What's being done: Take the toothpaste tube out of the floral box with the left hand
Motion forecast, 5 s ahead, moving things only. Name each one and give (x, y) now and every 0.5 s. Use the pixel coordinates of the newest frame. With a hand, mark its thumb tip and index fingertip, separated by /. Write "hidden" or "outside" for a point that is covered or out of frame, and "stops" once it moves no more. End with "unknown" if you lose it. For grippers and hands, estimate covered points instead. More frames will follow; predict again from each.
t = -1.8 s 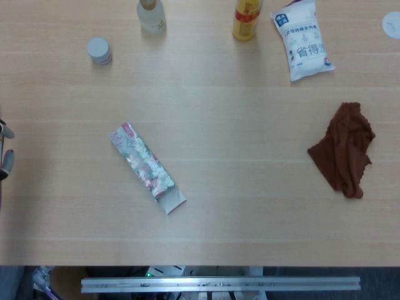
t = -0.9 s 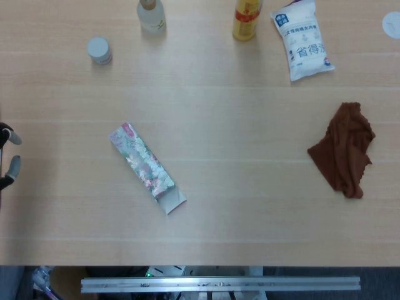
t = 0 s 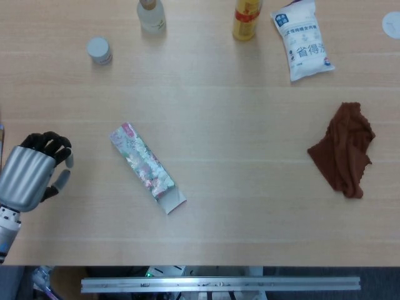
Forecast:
floral toothpaste box: (146, 166) (146, 166) (146, 166) (146, 166) (146, 166) (146, 166) (146, 166) (151, 162) (158, 155) (161, 150) (161, 149)
left robot hand: (68, 171)/(70, 166) (88, 184)/(89, 181) (98, 195)/(100, 192) (105, 203)/(109, 198) (109, 208)/(115, 201) (118, 214)/(123, 206) (131, 213)/(140, 204) (141, 208)/(153, 198) (155, 201)/(169, 190) (159, 189)/(173, 176) (150, 177)/(168, 150)

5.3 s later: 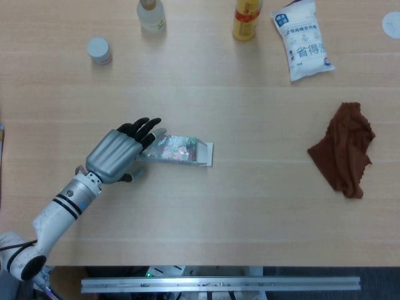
floral toothpaste box: (161, 149) (162, 149) (162, 148) (163, 148) (162, 145) (146, 132) (116, 104) (96, 81) (98, 85) (99, 80) (111, 102)
floral toothpaste tube: hidden hidden hidden hidden hidden hidden hidden hidden (141, 97) (225, 115) (238, 118)
left robot hand: (143, 168)/(165, 131) (141, 164)/(165, 123) (142, 161)/(164, 119) (142, 160)/(160, 127) (143, 157)/(156, 130) (129, 143)/(143, 118) (107, 118)/(118, 96) (95, 98)/(109, 79) (99, 103)/(113, 84) (98, 99)/(112, 80) (99, 119)/(113, 91)

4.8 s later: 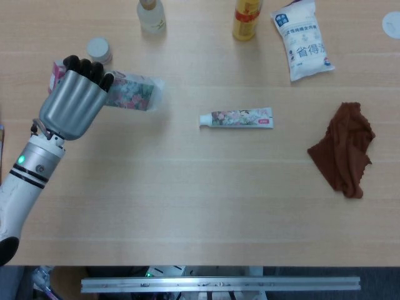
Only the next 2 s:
floral toothpaste box: (106, 87) (118, 119) (130, 144) (138, 148) (138, 148)
left robot hand: (97, 105)/(111, 80) (101, 136)/(114, 104) (114, 157)/(127, 130) (120, 161)/(134, 129) (117, 156)/(134, 114)

